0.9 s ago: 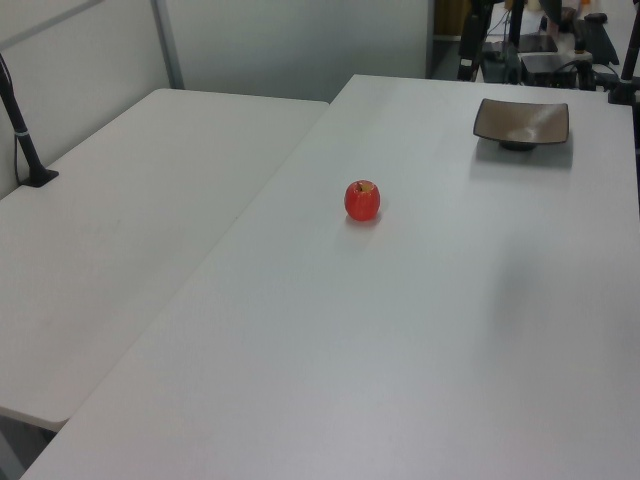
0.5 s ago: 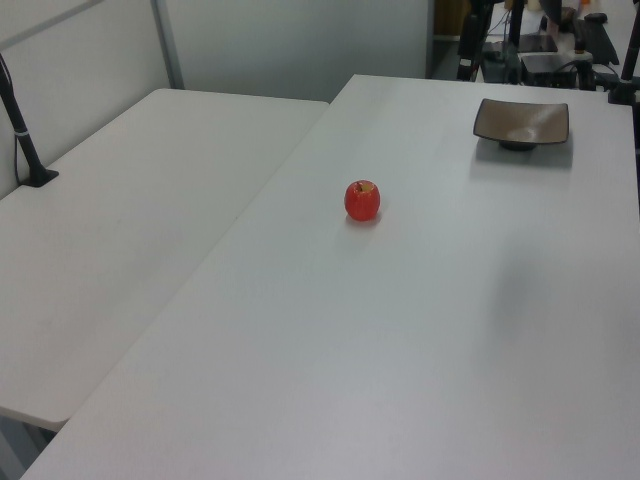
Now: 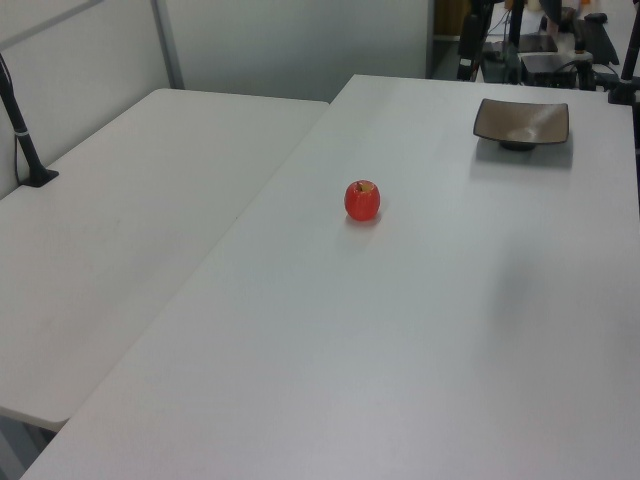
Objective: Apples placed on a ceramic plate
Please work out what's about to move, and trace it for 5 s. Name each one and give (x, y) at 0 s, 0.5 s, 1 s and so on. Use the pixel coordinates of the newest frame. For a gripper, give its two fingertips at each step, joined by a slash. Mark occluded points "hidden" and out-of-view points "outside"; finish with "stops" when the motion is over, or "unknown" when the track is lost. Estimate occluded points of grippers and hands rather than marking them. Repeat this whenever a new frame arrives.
red apple: (362, 201) (362, 201) (362, 201) (362, 201) (362, 201) (362, 201) (362, 201) (362, 201) (360, 198) (354, 158) (410, 100)
gripper: (472, 61)/(462, 79) (470, 63)/(460, 80) (426, 75)/(413, 90) (382, 96)/(367, 111) (368, 135)/(353, 153) (367, 157)/(355, 180) (368, 175)/(358, 201) (371, 188)/(362, 214) (367, 193)/(359, 214) (361, 151)/(352, 172) (403, 84)/(394, 99)

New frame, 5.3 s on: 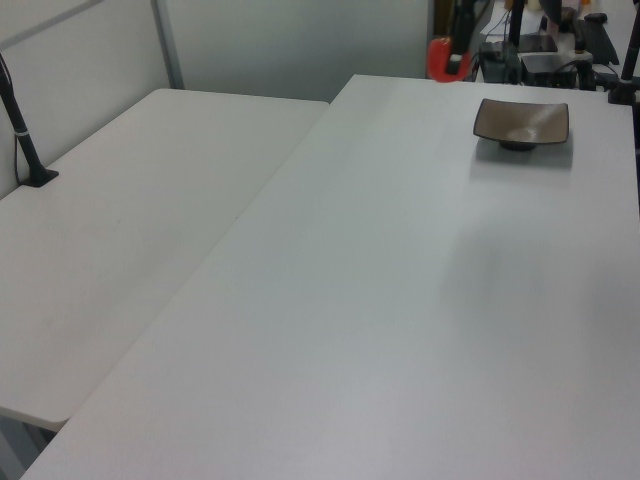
red apple: (448, 60) (482, 47) (512, 39) (516, 69) (515, 94) (515, 117) (522, 123) stops
gripper: (450, 60)/(451, 74) (483, 48)/(491, 60) (511, 37)/(519, 50) (514, 67)/(521, 82) (512, 101)/(519, 118) (512, 112)/(519, 130) (511, 109)/(520, 131) (499, 72)/(496, 94) (505, 35)/(492, 49) (493, 30)/(471, 40) (480, 52)/(461, 65)

